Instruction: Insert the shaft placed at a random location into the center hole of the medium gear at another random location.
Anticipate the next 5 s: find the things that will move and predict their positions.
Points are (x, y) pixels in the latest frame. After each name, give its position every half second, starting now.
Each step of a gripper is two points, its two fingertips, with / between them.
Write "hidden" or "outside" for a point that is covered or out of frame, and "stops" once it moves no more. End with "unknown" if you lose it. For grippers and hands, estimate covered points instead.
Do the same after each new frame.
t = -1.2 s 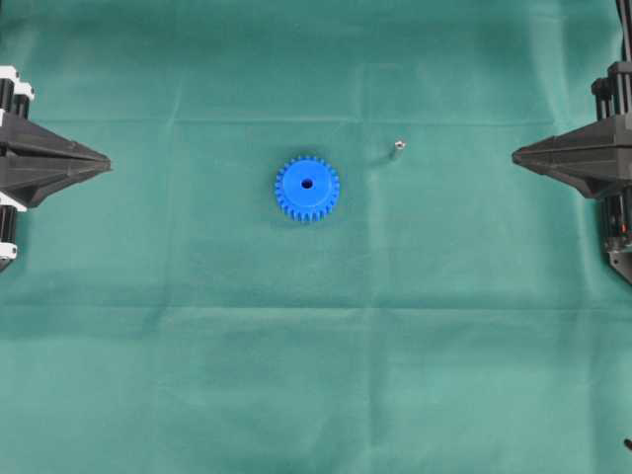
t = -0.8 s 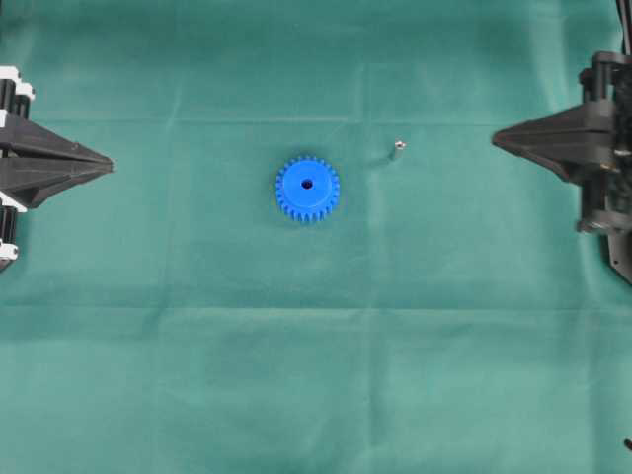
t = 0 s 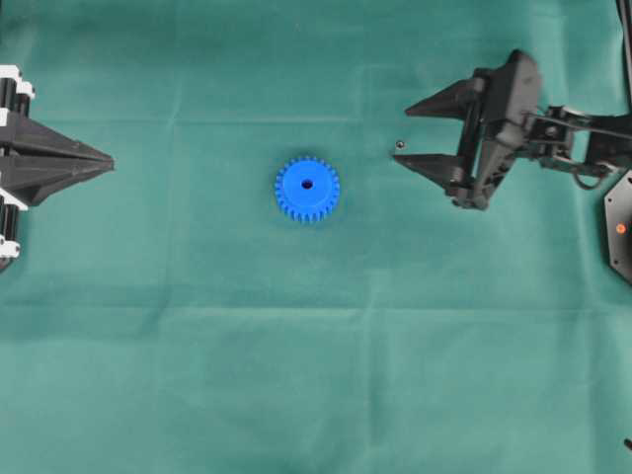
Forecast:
small metal shaft: (398, 149) (398, 149) (397, 143) (397, 136) (396, 129) (355, 148) (331, 156) (307, 164) (299, 170) stops
robot's right gripper: (391, 161)/(404, 107) (385, 166)/(398, 118) (390, 146)/(392, 139) (387, 132)/(389, 124) (391, 125)/(393, 117) (346, 145)/(347, 136) (294, 161)/(295, 153) (290, 163)/(291, 154) (293, 170)/(294, 162) (293, 170)/(294, 162) (293, 164)/(294, 155)

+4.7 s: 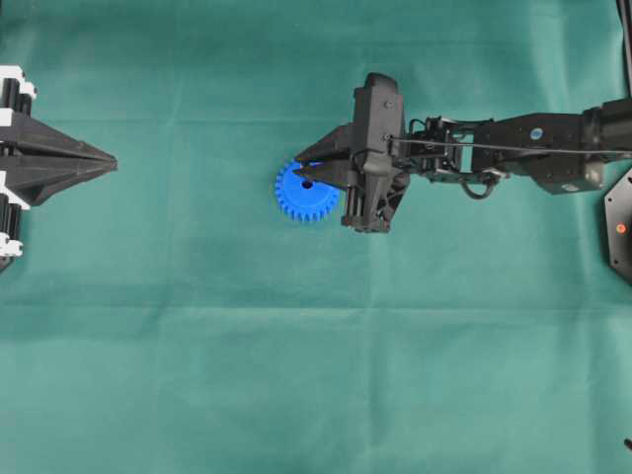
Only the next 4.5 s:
small metal shaft: (299, 171) (300, 172) (302, 176) (304, 181) stops
robot's right gripper: (292, 168)/(293, 160) (293, 169)/(293, 161) (295, 178)/(295, 170) (294, 182)/(295, 174) (295, 185)/(296, 177) (294, 190)/(297, 172) (289, 201)/(295, 153) (304, 191)/(310, 140) (344, 195)/(349, 144) (378, 199)/(383, 147)

